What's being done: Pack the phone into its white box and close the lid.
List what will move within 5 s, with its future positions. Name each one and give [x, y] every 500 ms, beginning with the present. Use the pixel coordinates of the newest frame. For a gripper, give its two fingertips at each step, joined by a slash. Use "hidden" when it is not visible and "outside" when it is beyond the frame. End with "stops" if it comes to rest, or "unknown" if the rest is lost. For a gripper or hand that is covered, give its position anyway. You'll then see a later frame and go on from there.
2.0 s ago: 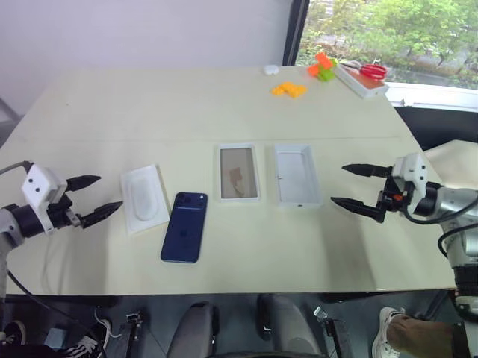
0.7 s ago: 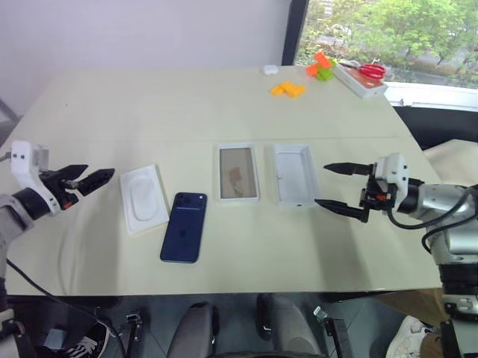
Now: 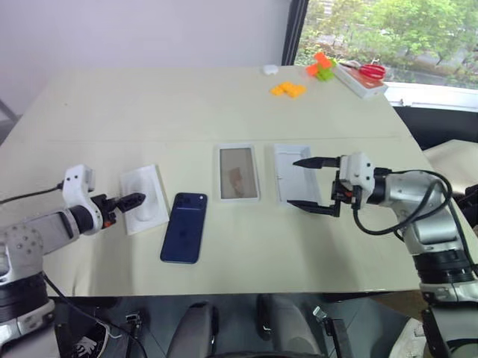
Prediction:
white molded insert tray: [145, 198] [145, 198] [147, 189] [192, 157] [228, 163] [242, 169] [239, 171] [230, 165] [232, 169] [232, 169] [228, 168]
white phone box base: [239, 174] [239, 174] [239, 174] [239, 174] [239, 174] [239, 174] [237, 174] [229, 169] stops
left gripper: [139, 198]/[146, 196] [138, 199]/[146, 194] [131, 192]/[134, 189] [176, 158]/[179, 155] [213, 163]/[216, 161] [227, 166]/[230, 165] [225, 168]/[227, 166] [231, 167]/[236, 164] [228, 152]/[233, 149] [228, 158]/[233, 154] [221, 167]/[224, 165]

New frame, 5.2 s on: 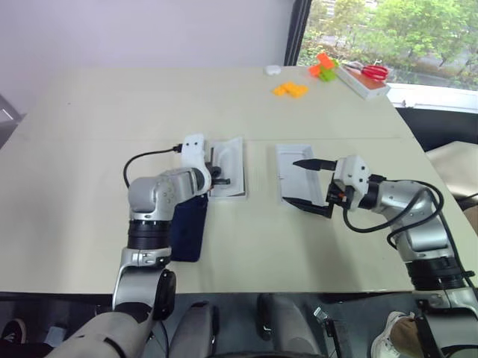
left gripper: [218, 171]/[221, 169] [207, 162]/[210, 160] [195, 151]/[198, 148] [190, 155]/[193, 152] [186, 160]/[189, 157] [182, 162]/[185, 160] [183, 162]/[186, 160] [184, 161]/[187, 159] [186, 162]/[189, 159] [191, 164]/[194, 161] [191, 163]/[194, 161]
right gripper: [292, 163]/[282, 198] [292, 162]/[281, 196] [291, 159]/[279, 192] [269, 155]/[260, 178] [249, 158]/[246, 169] [233, 166]/[233, 168] [228, 171]/[227, 173] [223, 176]/[222, 178] [218, 175]/[218, 177] [226, 162]/[226, 164] [232, 151]/[230, 154]

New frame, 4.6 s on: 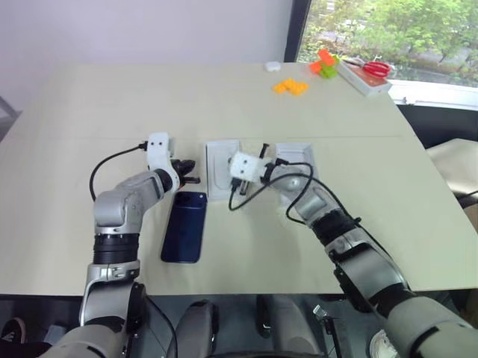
white molded insert tray: [224, 169] [225, 170] [227, 171] [227, 171] [227, 171] [227, 171] [227, 171] [227, 171] [230, 172] [233, 172] [235, 172]
dark blue phone: [184, 227] [184, 227] [184, 227] [184, 227] [184, 227] [184, 227] [184, 227] [184, 227] [195, 230] [206, 230] [211, 229]
white phone box base: [225, 171] [226, 171] [227, 172] [227, 172] [227, 172] [227, 172] [227, 172] [227, 172] [230, 174] [233, 174] [235, 174]
left gripper: [193, 164]/[196, 162] [191, 163]/[194, 161] [189, 162]/[192, 160] [176, 158]/[185, 159] [157, 175]/[168, 179] [152, 208]/[158, 210] [160, 220]/[169, 219] [169, 225]/[182, 221] [182, 228]/[198, 223] [191, 228]/[208, 223] [196, 226]/[212, 221]
right gripper: [229, 159]/[228, 161] [232, 150]/[231, 152] [236, 140]/[234, 142] [238, 145]/[234, 154] [230, 166]/[227, 177] [217, 200]/[217, 202] [218, 215]/[218, 218] [214, 218]/[214, 220] [210, 215]/[210, 217] [211, 215]/[211, 217] [219, 214]/[219, 217]

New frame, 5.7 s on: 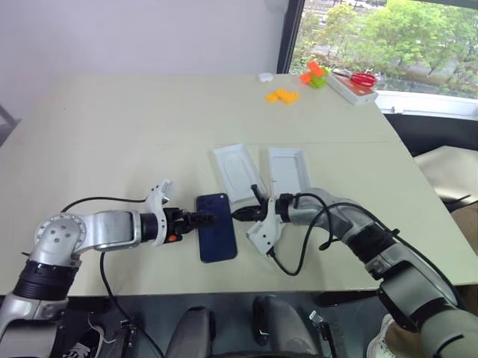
dark blue phone: [217, 227] [214, 227] [211, 227] [219, 226] [214, 227] [214, 227] [205, 224] [188, 211] [193, 197] [195, 196] [198, 195]
left gripper: [202, 224]/[217, 219] [198, 224]/[210, 219] [194, 227]/[201, 225] [204, 222]/[218, 216] [215, 222]/[231, 214] [210, 225]/[219, 222] [197, 224]/[203, 221] [183, 211]/[188, 208] [187, 198]/[192, 194] [190, 197]/[195, 194] [193, 196]/[199, 193]
right gripper: [231, 214]/[231, 216] [230, 213]/[230, 215] [227, 213]/[227, 216] [233, 213]/[233, 215] [228, 213]/[228, 215] [226, 213]/[226, 216] [227, 215]/[227, 217] [228, 203]/[237, 241] [242, 186]/[251, 217] [241, 194]/[245, 216] [240, 201]/[240, 214]

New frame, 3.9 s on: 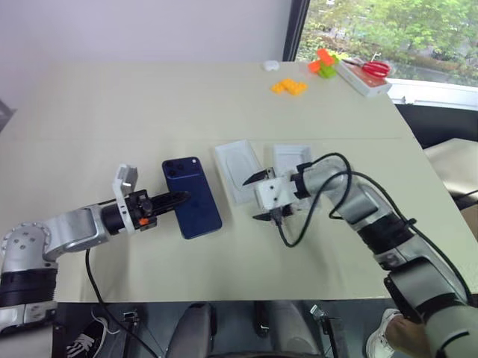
white molded insert tray: [240, 171] [240, 175] [239, 179] [243, 191] [244, 193] stops
dark blue phone: [192, 198] [195, 196] [198, 195] [182, 182] [172, 173] [182, 177] [213, 184] [232, 191] [237, 193] [243, 193] [242, 194]
white phone box base: [240, 172] [240, 177] [239, 181] [243, 193] [244, 194] stops
left gripper: [186, 198]/[191, 195] [189, 197]/[195, 194] [193, 197]/[198, 193] [178, 184]/[184, 180] [168, 174]/[174, 171] [178, 178]/[183, 175] [208, 185]/[213, 182] [225, 192]/[230, 189] [226, 192]/[236, 188] [228, 185]/[242, 175] [221, 171]/[230, 165]
right gripper: [242, 185]/[252, 217] [241, 192]/[246, 216] [240, 200]/[241, 215] [243, 215]/[242, 226] [238, 216]/[236, 227] [235, 183]/[230, 206] [262, 175]/[257, 202] [275, 178]/[270, 204] [274, 177]/[268, 204] [272, 177]/[266, 204] [265, 175]/[260, 193]

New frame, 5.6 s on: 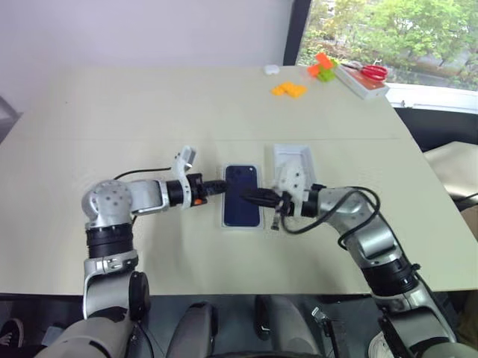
white molded insert tray: [243, 195] [243, 195] [243, 195] [243, 195] [243, 195] [243, 195] [243, 195] [243, 195] [243, 195] [257, 197] [260, 195]
dark blue phone: [241, 195] [241, 195] [241, 195] [241, 195] [241, 195] [241, 195] [241, 195] [241, 195] [241, 195] [257, 197] [260, 195]
white phone box base: [243, 197] [243, 197] [243, 197] [243, 197] [243, 197] [243, 197] [243, 197] [243, 197] [243, 197] [258, 198] [261, 196]
left gripper: [225, 187]/[229, 185] [227, 195]/[231, 194] [219, 177]/[222, 175] [198, 167]/[214, 179] [190, 172]/[208, 186] [196, 169]/[211, 192] [196, 170]/[212, 194] [190, 183]/[202, 207] [211, 201]/[214, 203] [235, 205]/[238, 207] [238, 201]/[241, 203]
right gripper: [241, 192]/[240, 195] [242, 209]/[242, 212] [252, 175]/[246, 185] [268, 155]/[252, 182] [285, 158]/[265, 181] [285, 160]/[267, 183] [296, 166]/[280, 182] [287, 158]/[270, 176] [288, 158]/[271, 175] stops

